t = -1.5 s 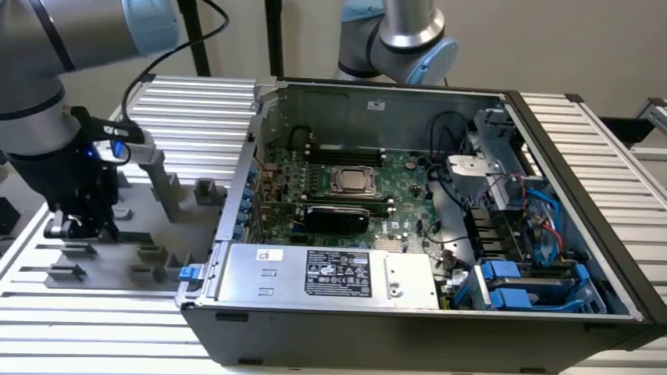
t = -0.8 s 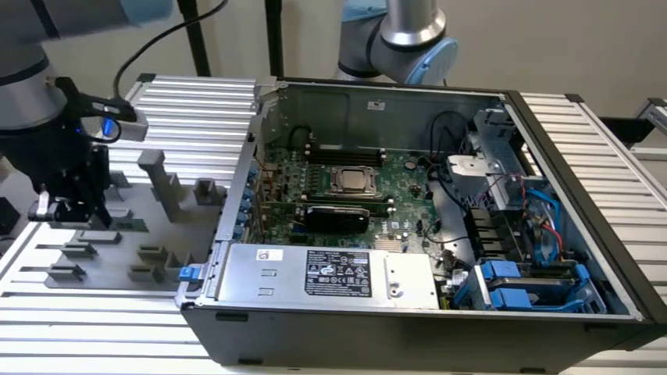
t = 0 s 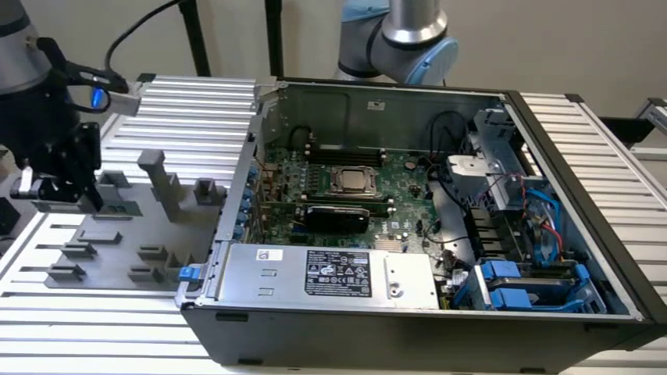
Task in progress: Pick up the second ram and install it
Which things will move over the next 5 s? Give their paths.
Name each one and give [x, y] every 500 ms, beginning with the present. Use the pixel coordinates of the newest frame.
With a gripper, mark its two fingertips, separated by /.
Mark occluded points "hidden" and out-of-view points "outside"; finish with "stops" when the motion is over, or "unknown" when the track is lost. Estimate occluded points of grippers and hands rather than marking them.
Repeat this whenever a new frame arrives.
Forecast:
green RAM stick: [87, 206] [90, 194] [94, 182] [101, 169] [114, 155] [129, 141] [146, 133] [165, 128] [188, 127] [211, 128] [234, 129]
gripper: [94, 208]/[94, 208] [92, 196]/[92, 196] [101, 184]/[101, 184] [113, 171]/[113, 171] [126, 156]/[126, 156] [140, 142]/[140, 142] [157, 133]/[157, 133] [178, 129]/[178, 129] [200, 129]/[200, 129] [223, 129]/[223, 129] [246, 130]/[246, 130]

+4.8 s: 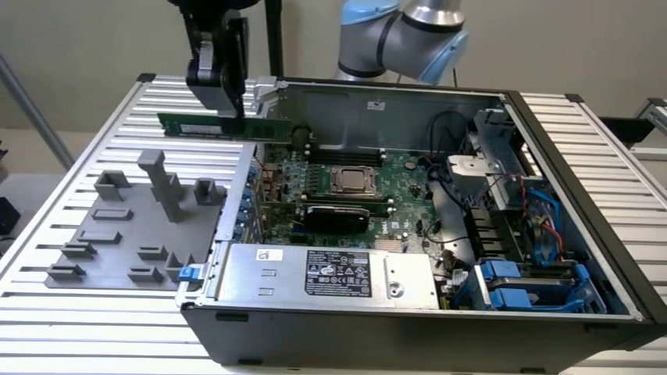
green RAM stick: [225, 128] [247, 130] [269, 132] [291, 135] [313, 137] [327, 137] [335, 136] [343, 135] [347, 134] stops
gripper: [237, 129]/[237, 129] [260, 131]/[260, 131] [282, 135]/[282, 135] [303, 138]/[303, 138] [323, 140]/[323, 140] [339, 140]/[339, 140] [350, 139]/[350, 139] [353, 136]/[353, 136] stops

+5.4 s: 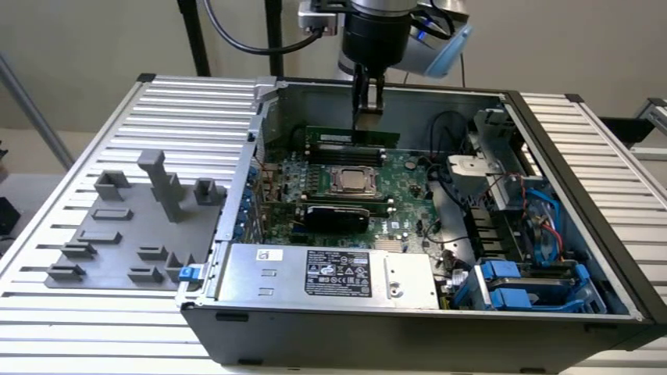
green RAM stick: [352, 138] [352, 138] [352, 138] [352, 138] [352, 141] [351, 147] [351, 151] [350, 155] [349, 160] [349, 163] [349, 168]
gripper: [358, 139]/[358, 139] [359, 139]/[359, 139] [359, 139]/[359, 139] [359, 139]/[359, 139] [358, 141]/[358, 141] [358, 147]/[358, 147] [357, 152]/[357, 152] [356, 157]/[356, 157] [355, 161]/[355, 161] [355, 166]/[355, 166] [354, 170]/[354, 170]

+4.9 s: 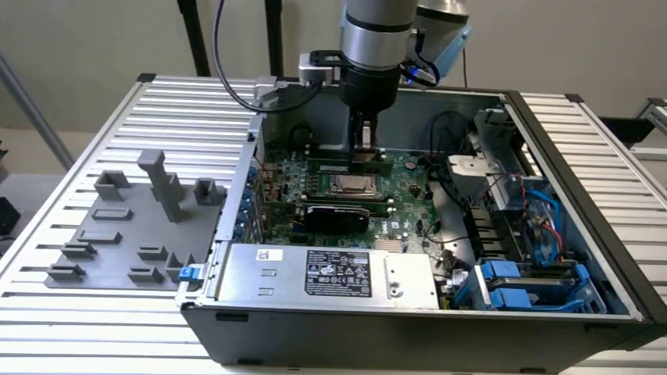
green RAM stick: [349, 167] [348, 171] [348, 176] [348, 179] [348, 183] [348, 187] [348, 190] stops
gripper: [354, 169]/[354, 169] [354, 173]/[354, 173] [354, 178]/[354, 178] [354, 182]/[354, 182] [353, 188]/[353, 188] [354, 190]/[354, 190] stops

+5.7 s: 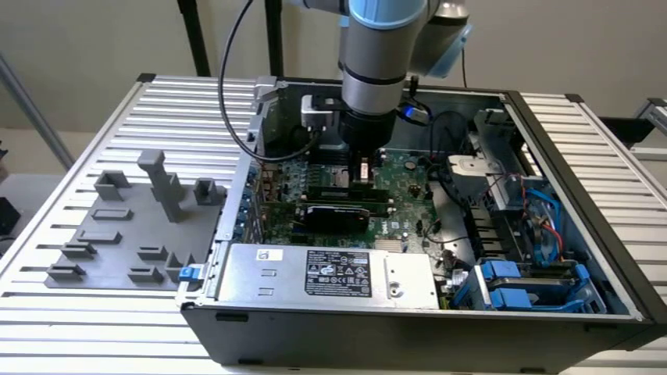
gripper: [354, 195]/[354, 195] [353, 195]/[353, 195] [353, 196]/[353, 196] [353, 197]/[353, 197] [352, 190]/[354, 202] [352, 172]/[356, 210] [352, 166]/[356, 204] [351, 172]/[353, 198] [351, 188]/[351, 188] stops

